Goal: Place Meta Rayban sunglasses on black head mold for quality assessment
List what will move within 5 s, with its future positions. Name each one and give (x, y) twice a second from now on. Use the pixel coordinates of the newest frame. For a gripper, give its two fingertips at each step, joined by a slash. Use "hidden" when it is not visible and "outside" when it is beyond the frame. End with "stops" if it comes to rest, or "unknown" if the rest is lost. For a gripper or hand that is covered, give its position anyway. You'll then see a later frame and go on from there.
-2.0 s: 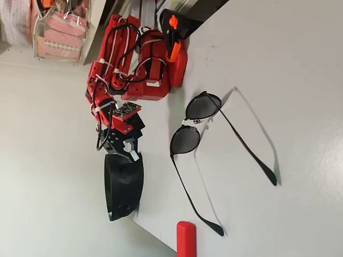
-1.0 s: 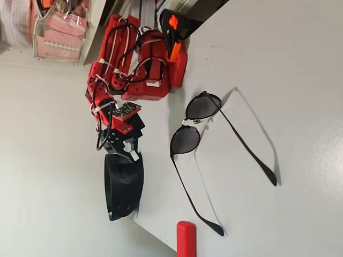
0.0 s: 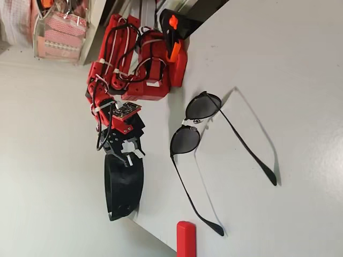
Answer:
black robot gripper: (129, 166)/(144, 156) (131, 165)/(146, 155) (133, 164)/(147, 153) (120, 169)/(130, 154) (130, 173)/(133, 153) (156, 157)/(154, 134) (165, 147)/(160, 128) (180, 137)/(175, 121) (190, 134)/(184, 120) (194, 133)/(188, 119) (197, 132)/(191, 118)

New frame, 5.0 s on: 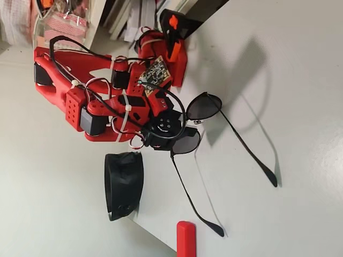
black sunglasses: (213, 150) (213, 150) (213, 151) (213, 151) (213, 151) (211, 147) (216, 156) (213, 161) (194, 183) (154, 187) (116, 182)
black robot gripper: (197, 132)/(191, 118) (190, 133)/(186, 120) (190, 133)/(186, 120) (191, 131)/(186, 118) (192, 129)/(186, 116) (191, 123)/(188, 116) (194, 129)/(190, 123) (195, 130)/(192, 124) (178, 151)/(175, 144) (141, 157)/(140, 150) (107, 152)/(108, 145)

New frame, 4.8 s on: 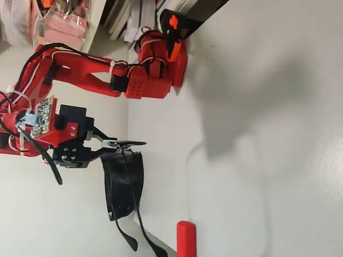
black sunglasses: (129, 179) (98, 185) (89, 173) (77, 149) (95, 144) (108, 139) (118, 140) (124, 141) (127, 142) stops
black robot gripper: (116, 149)/(117, 141) (94, 158)/(95, 152) (87, 150)/(88, 144) (78, 130)/(80, 125) (100, 126)/(103, 122) (114, 123)/(118, 117) (125, 124)/(129, 119) (132, 126)/(136, 121) (135, 127)/(139, 122) stops

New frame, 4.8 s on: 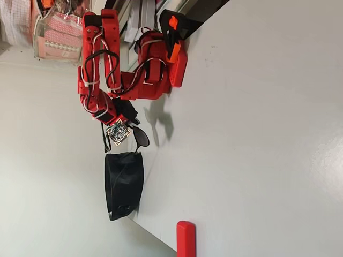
black sunglasses: (128, 142) (127, 145) (128, 149) (128, 160) (126, 168) (121, 173) stops
black robot gripper: (136, 128)/(140, 123) (134, 130)/(138, 125) (134, 134)/(139, 129) (132, 145)/(137, 140) (130, 152)/(135, 147) (122, 157)/(127, 153) (119, 161)/(126, 152) (110, 156)/(117, 146) (109, 149)/(115, 142) (113, 140)/(118, 144) (117, 138)/(120, 148)

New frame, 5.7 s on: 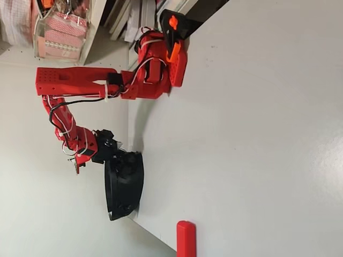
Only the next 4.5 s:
black robot gripper: (122, 145)/(124, 155) (118, 146)/(121, 157) (115, 144)/(118, 154) (111, 144)/(114, 153) (109, 149)/(113, 158) (110, 149)/(113, 158) (113, 150)/(116, 158) (99, 153)/(105, 159) (78, 157)/(86, 158) (57, 160)/(68, 157)

